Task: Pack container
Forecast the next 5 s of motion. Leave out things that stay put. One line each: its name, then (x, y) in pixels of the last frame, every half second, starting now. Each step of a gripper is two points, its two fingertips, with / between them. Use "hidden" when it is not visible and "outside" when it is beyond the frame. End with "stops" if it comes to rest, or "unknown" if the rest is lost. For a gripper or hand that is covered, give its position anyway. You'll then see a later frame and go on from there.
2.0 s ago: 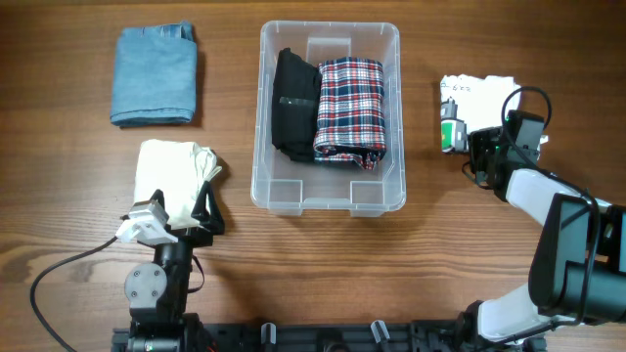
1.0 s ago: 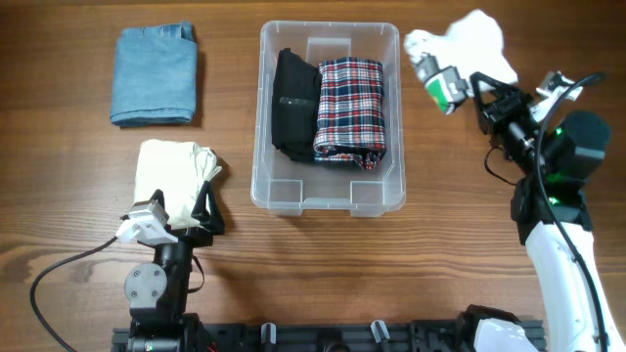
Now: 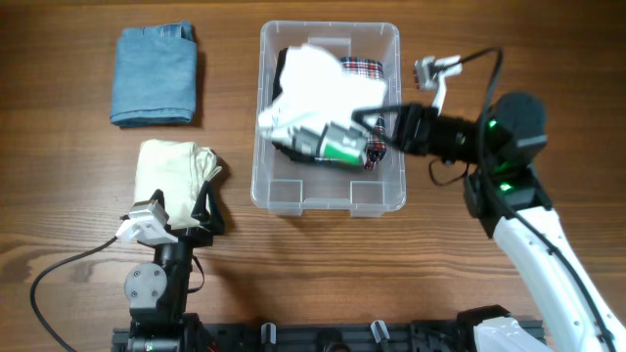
white garment with green print: (323, 106) (356, 10) (370, 75) (311, 142) (318, 166) stops
robot's right gripper: (354, 114)/(354, 114) (401, 1)/(404, 3) (371, 85)/(375, 85) (314, 135)/(319, 134) (319, 159)/(334, 155) (335, 133)/(358, 127) (339, 138)/(349, 136) (344, 158)/(353, 156) (319, 127)/(335, 125) (305, 153)/(318, 150) (310, 166)/(323, 163)

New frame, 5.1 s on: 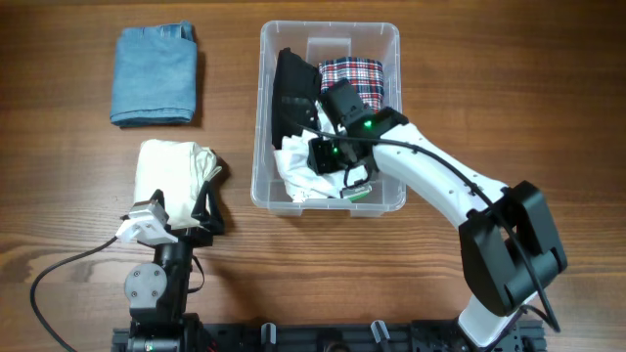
robot's right gripper: (309, 163)/(323, 161) (308, 162)/(328, 158) (311, 191)/(327, 188) (297, 173)/(312, 170) (294, 146)/(314, 142) (294, 153)/(314, 149) (318, 137)/(348, 133) (320, 157)/(350, 152) (348, 86)/(401, 88) (527, 78)/(579, 110) (545, 103)/(589, 141)

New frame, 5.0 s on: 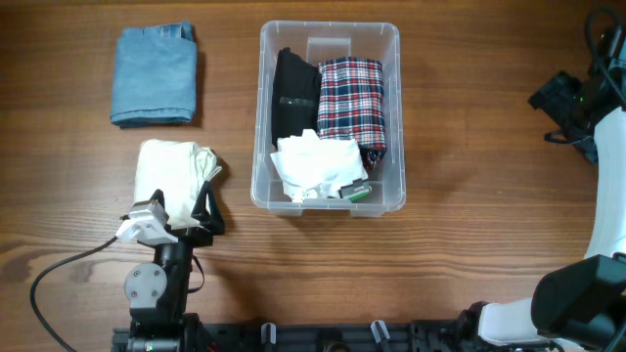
folded cream garment: (175, 187) (175, 187) (175, 187) (175, 187) (175, 187) (175, 187) (175, 187) (177, 186) (182, 186) (186, 185) (188, 184)
robot's left gripper: (163, 191)/(208, 183) (164, 188)/(210, 182) (150, 175)/(204, 173) (84, 172)/(141, 146) (88, 189)/(132, 163) (132, 186)/(162, 164) (132, 195)/(164, 173) (142, 195)/(170, 173) (157, 199)/(186, 179) (157, 200)/(187, 180) (161, 196)/(189, 176)

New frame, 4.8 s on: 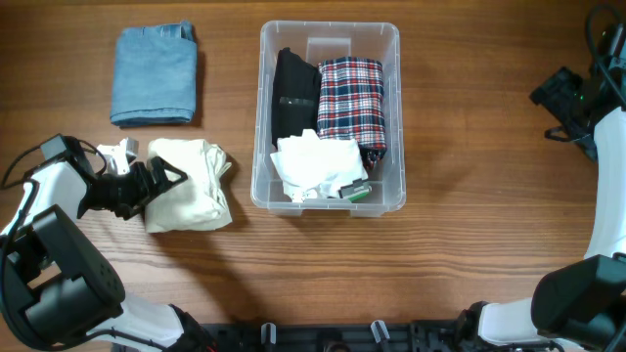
folded cream garment: (187, 185) (191, 183) (194, 182) (196, 174) (163, 117) (226, 86) (310, 73) (358, 73) (355, 76) (354, 77) (350, 79)
robot's left gripper: (160, 197)/(188, 177) (163, 195)/(186, 179) (175, 188)/(178, 186) (175, 180)/(178, 178) (139, 125)/(143, 122) (200, 101)/(205, 99) (299, 70)/(304, 68) (333, 85)/(338, 83) (327, 82)/(339, 78) (318, 79)/(345, 70) (326, 40)/(338, 38)

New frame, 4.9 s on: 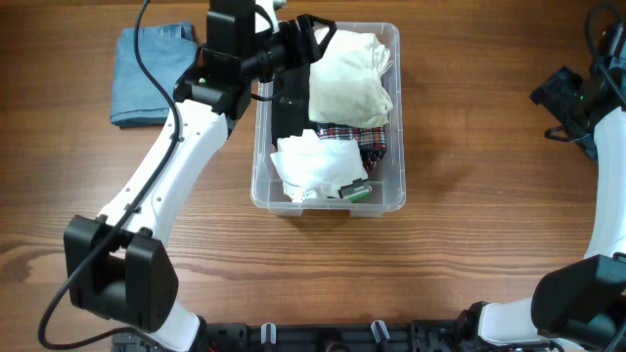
robot's left gripper: (311, 37)/(333, 32) (347, 68)/(347, 68) (340, 96)/(340, 96) (352, 48)/(352, 48) (353, 27)/(353, 27) (350, 47)/(350, 47) (377, 47)/(377, 47) (365, 80)/(365, 80) (365, 60)/(365, 60) (341, 61)/(341, 61) (345, 60)/(346, 60)

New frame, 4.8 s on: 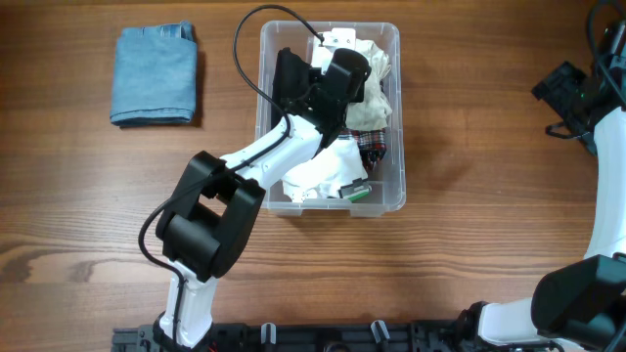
robot's left gripper: (341, 63)/(342, 63) (354, 65)/(354, 65) (363, 95)/(363, 95) (346, 66)/(346, 66) (337, 74)/(338, 74) (352, 47)/(353, 47) (356, 61)/(359, 61) (344, 31)/(352, 32) (182, 38)/(236, 30) (95, 52)/(95, 52) (130, 80)/(130, 80)

